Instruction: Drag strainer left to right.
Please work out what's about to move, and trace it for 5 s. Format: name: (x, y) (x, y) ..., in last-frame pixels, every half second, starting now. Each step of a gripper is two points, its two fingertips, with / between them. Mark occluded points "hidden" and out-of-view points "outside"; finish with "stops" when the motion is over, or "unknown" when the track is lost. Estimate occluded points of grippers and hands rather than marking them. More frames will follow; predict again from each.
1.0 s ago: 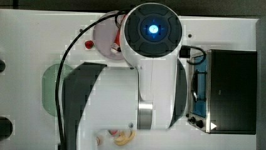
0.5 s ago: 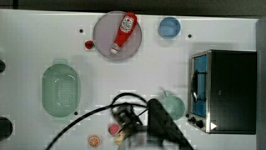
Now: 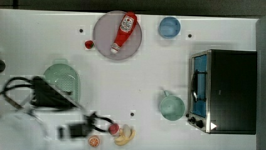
green oval strainer: (61, 90) (61, 90) (61, 90) (61, 90) (62, 92) (64, 92) (74, 91) (92, 92) (109, 91) (125, 91) (136, 92)
gripper: (88, 117)/(63, 97) (56, 119)/(40, 102) (55, 112)/(49, 92) (66, 108)/(64, 91) (71, 107)/(70, 90) (78, 101)/(78, 84) (88, 100)/(89, 83) (105, 100)/(106, 83) (119, 98)/(120, 81) (137, 98)/(139, 81) (147, 103)/(148, 86)

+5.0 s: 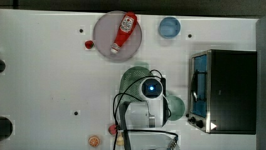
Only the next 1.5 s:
gripper: (148, 103)/(148, 86) (148, 103)/(145, 85) (150, 102)/(143, 81) (165, 117)/(148, 88)

